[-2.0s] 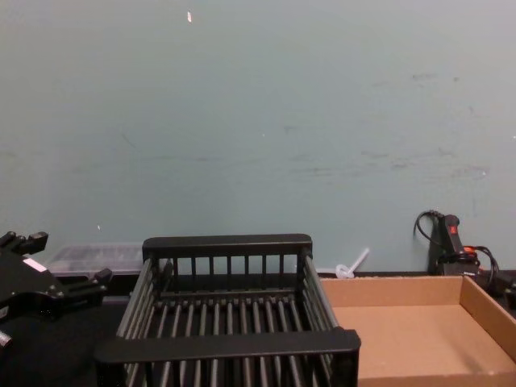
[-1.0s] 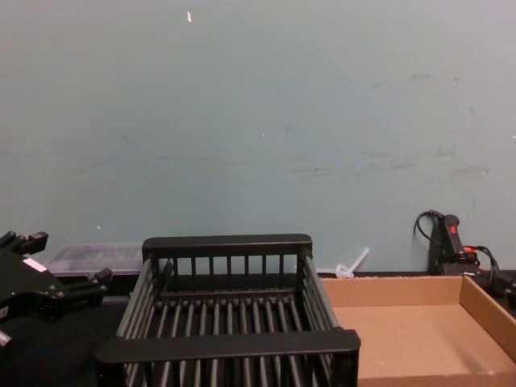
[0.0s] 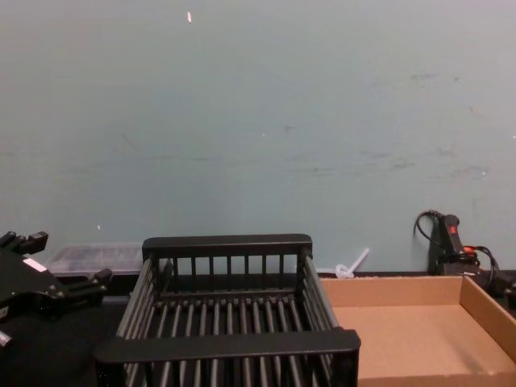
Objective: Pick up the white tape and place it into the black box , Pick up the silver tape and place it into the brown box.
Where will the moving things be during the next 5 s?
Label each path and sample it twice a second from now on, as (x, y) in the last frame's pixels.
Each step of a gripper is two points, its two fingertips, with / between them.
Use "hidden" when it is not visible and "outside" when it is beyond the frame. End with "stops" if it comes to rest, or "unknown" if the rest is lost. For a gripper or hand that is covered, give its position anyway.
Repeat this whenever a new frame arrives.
right gripper: (510, 297)/(514, 270) (508, 296)/(514, 269) (500, 315)/(514, 286) (491, 335)/(514, 304) outside outside outside outside outside outside outside

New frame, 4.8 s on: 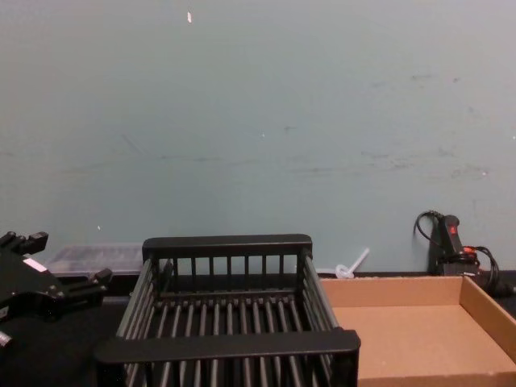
silver tape roll: hidden hidden hidden hidden hidden (501, 349) (479, 316) (445, 302) (423, 301) (419, 316) (421, 339)
right gripper: outside outside outside outside outside (507, 327)/(510, 320) (484, 294)/(491, 288) (449, 282)/(455, 276) (426, 283)/(433, 278) (416, 286)/(433, 276) (409, 288)/(442, 270)

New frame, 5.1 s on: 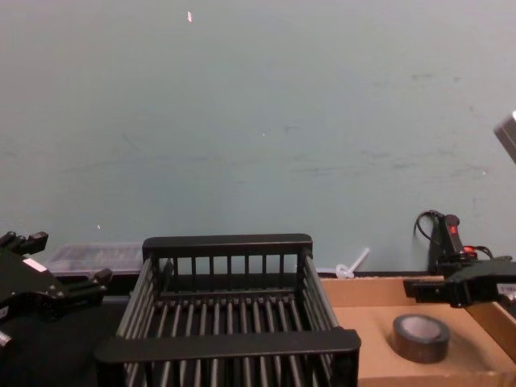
right gripper: (407, 289)/(444, 268) (402, 291)/(451, 266) (405, 299)/(455, 274) (416, 326)/(475, 301) (428, 353)/(495, 327) (435, 369)/(506, 343) outside outside outside outside outside

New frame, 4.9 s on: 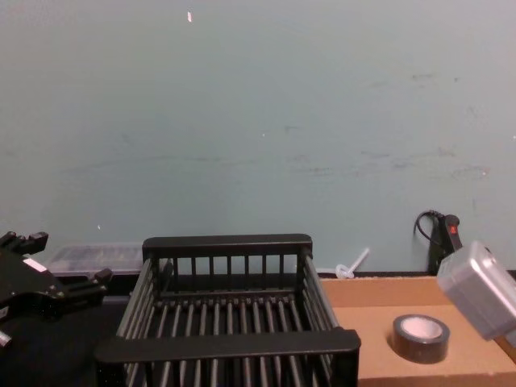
white tape roll: hidden hidden hidden hidden hidden hidden hidden hidden (316, 378) (306, 305) (290, 260)
right gripper: outside outside outside outside outside outside outside outside (321, 337)/(327, 322) (313, 269)/(320, 257) (301, 233)/(309, 223)

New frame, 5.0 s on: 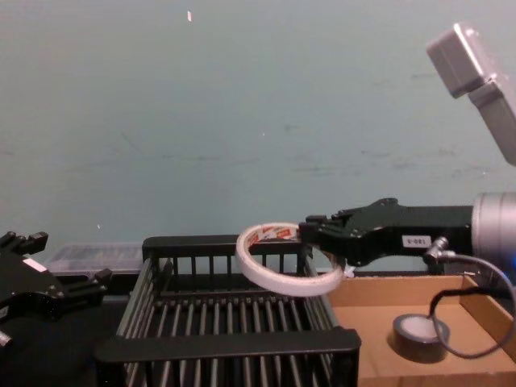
white tape roll: (290, 260) (272, 267) (262, 287) (266, 329) (267, 346) stops
right gripper: (301, 233)/(309, 223) (285, 244)/(293, 235) (273, 252)/(283, 244) (266, 259)/(282, 248) (261, 263)/(286, 246) (256, 265)/(292, 242) (266, 267)/(312, 238) (332, 267)/(382, 239) (398, 268)/(452, 241) (436, 292)/(492, 263) (444, 305)/(501, 275)

